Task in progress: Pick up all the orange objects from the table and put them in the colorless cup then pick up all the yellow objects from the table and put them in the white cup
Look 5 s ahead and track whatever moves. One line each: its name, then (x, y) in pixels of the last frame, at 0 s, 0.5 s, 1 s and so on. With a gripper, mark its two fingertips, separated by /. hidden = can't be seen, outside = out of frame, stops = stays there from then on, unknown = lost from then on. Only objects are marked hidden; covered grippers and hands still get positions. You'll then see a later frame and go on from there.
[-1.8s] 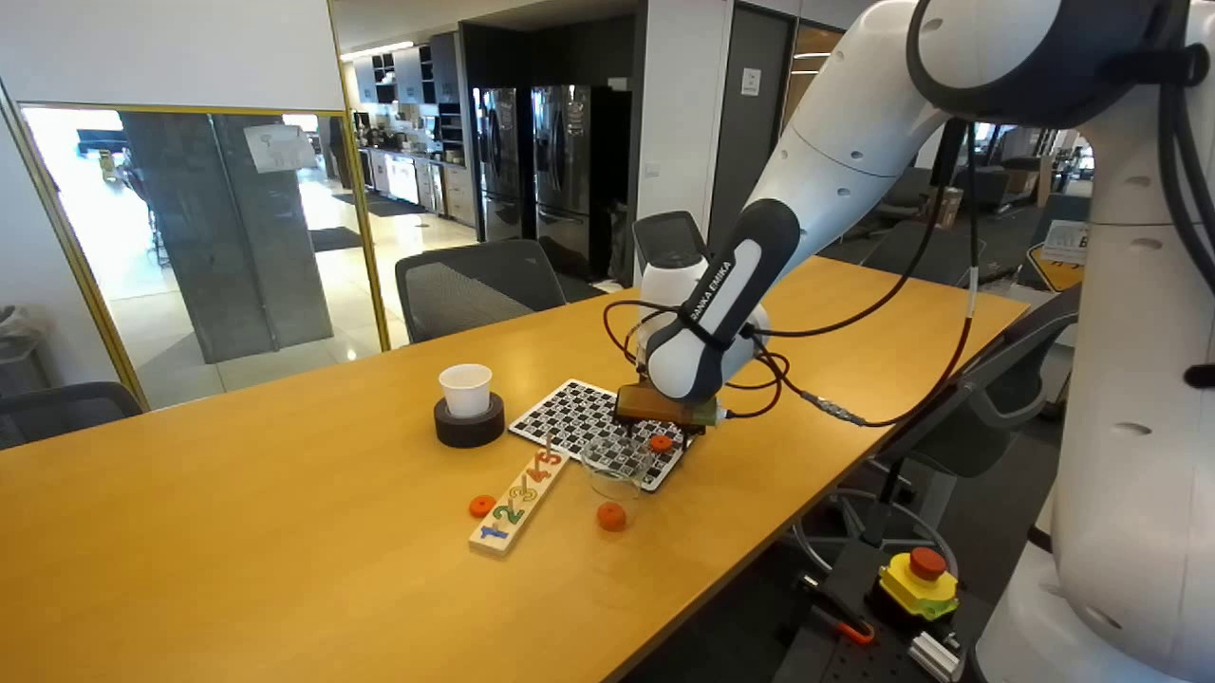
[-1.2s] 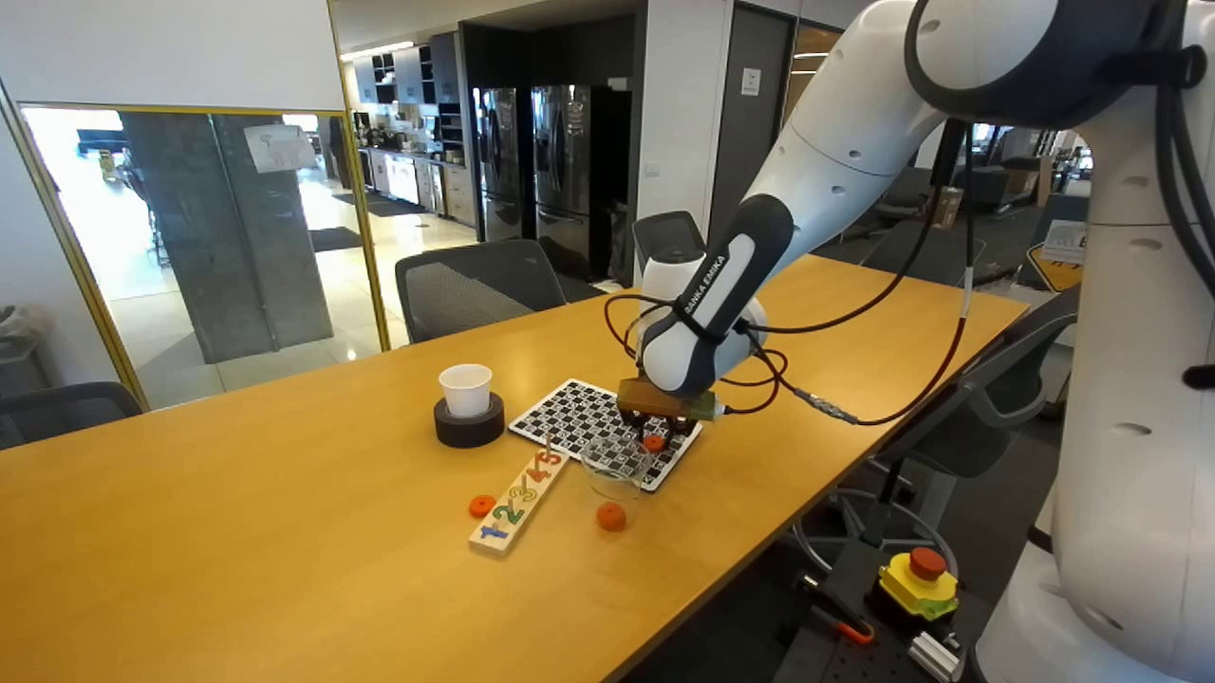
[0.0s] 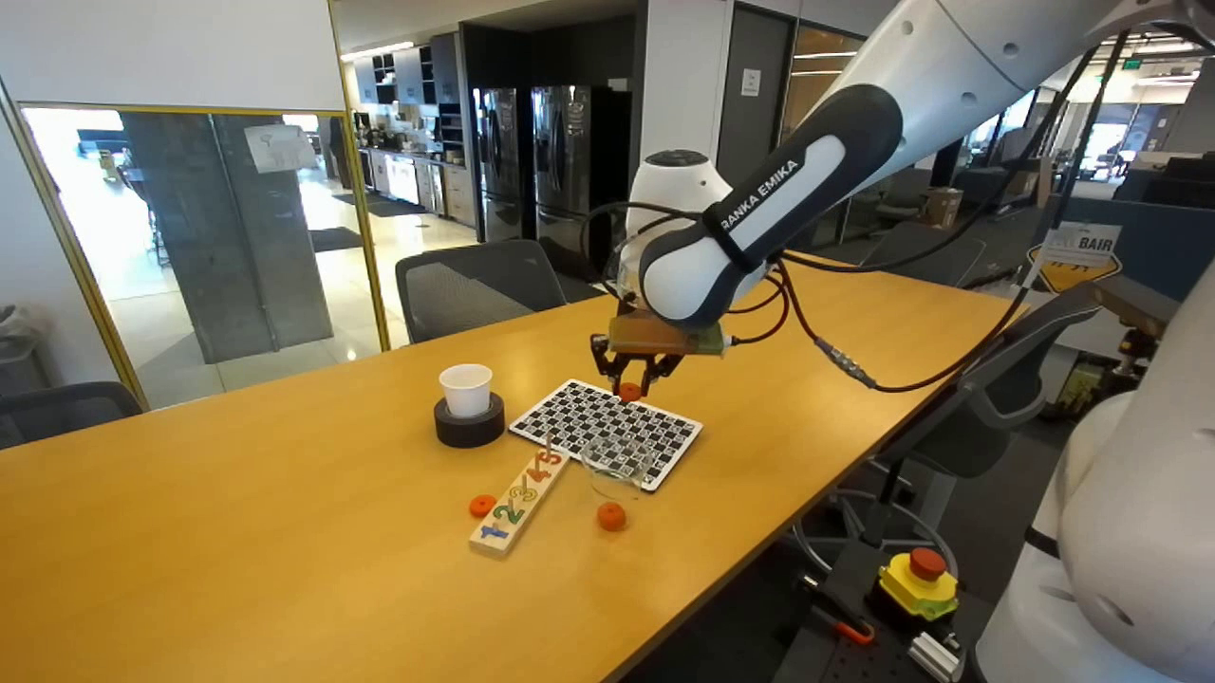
orange ring: (628, 393) (611, 428) (617, 465) (624, 499) stops
gripper: (641, 392)/(616, 392) (618, 427)/(592, 429) (639, 445)/(614, 448) (648, 439)/(602, 446) (623, 420)/(567, 429) (556, 429)/(510, 453) (513, 447)/(477, 481) (495, 467)/(460, 503) (491, 478)/(457, 515) stops

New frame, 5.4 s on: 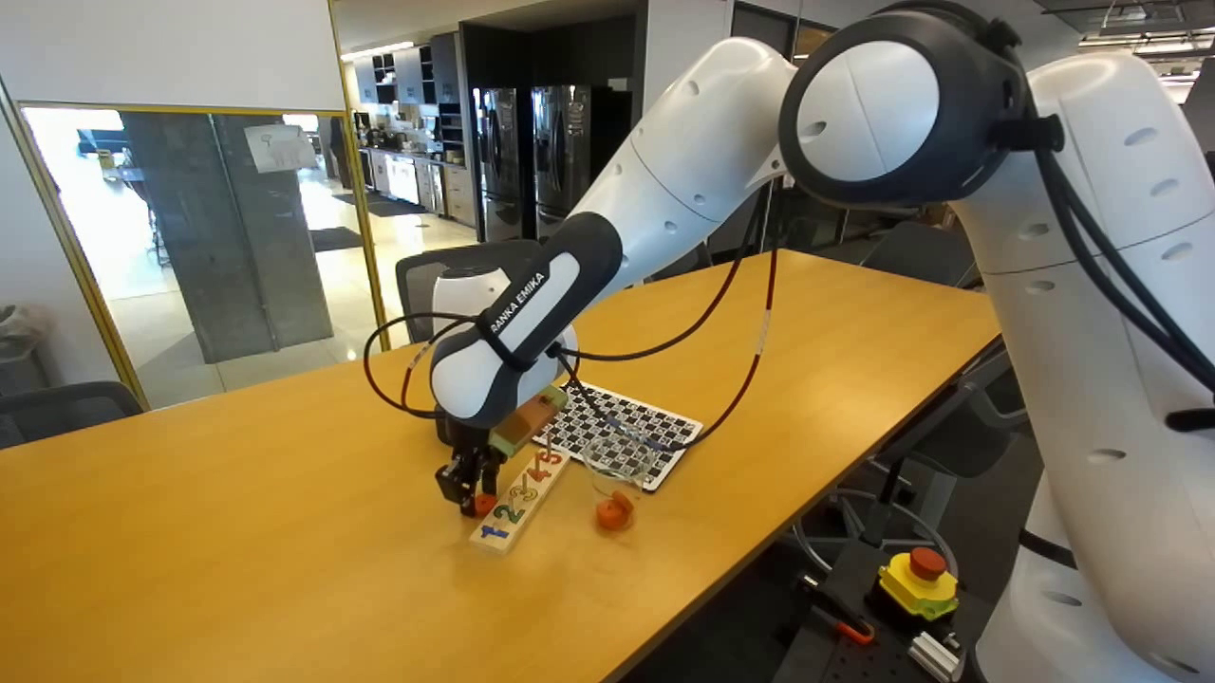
orange ring: (482, 505) (485, 467) (512, 419) (554, 398) (583, 420) (601, 435) (609, 478) (613, 508) stops
gripper: (488, 493)/(468, 513) (490, 478)/(474, 493) (508, 398)/(490, 407) (566, 391)/(546, 400) (588, 421)/(568, 429) (608, 432)/(588, 440) (617, 436)/(594, 445) (631, 426)/(585, 443) (641, 393)/(593, 409) (674, 348)/(628, 369) (754, 350)/(713, 375)

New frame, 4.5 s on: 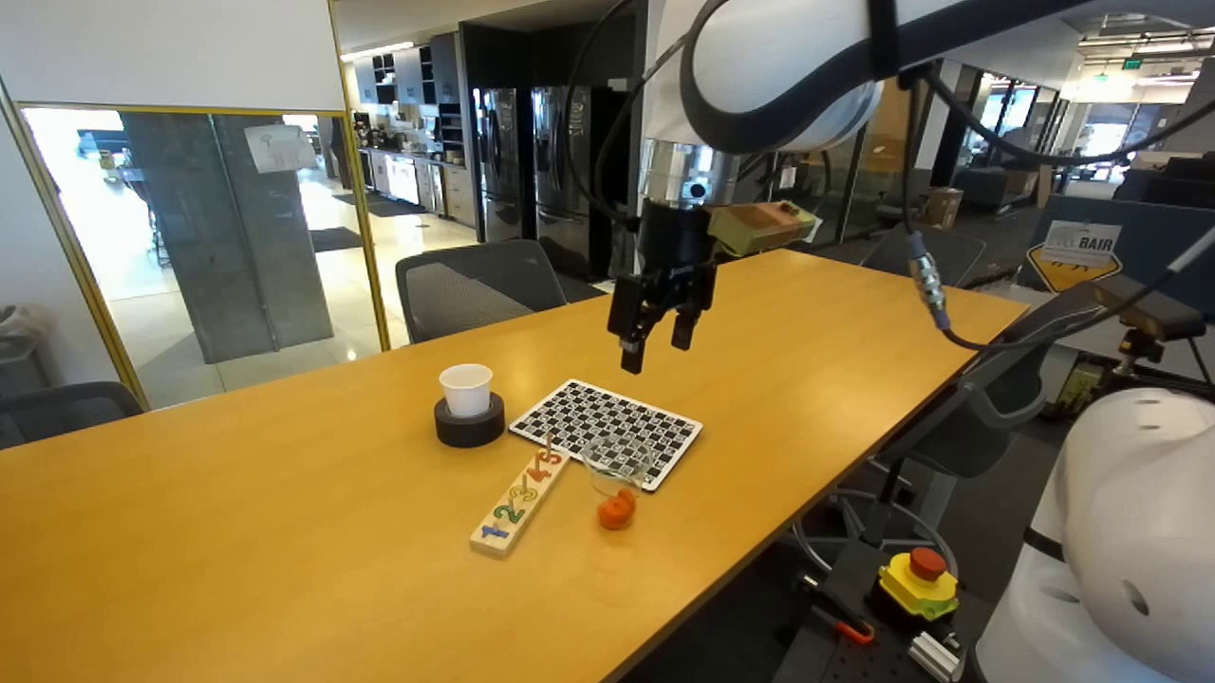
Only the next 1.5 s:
gripper: (679, 346)/(634, 369) (759, 352)/(717, 376) (795, 378)/(750, 402) (805, 391)/(760, 414)

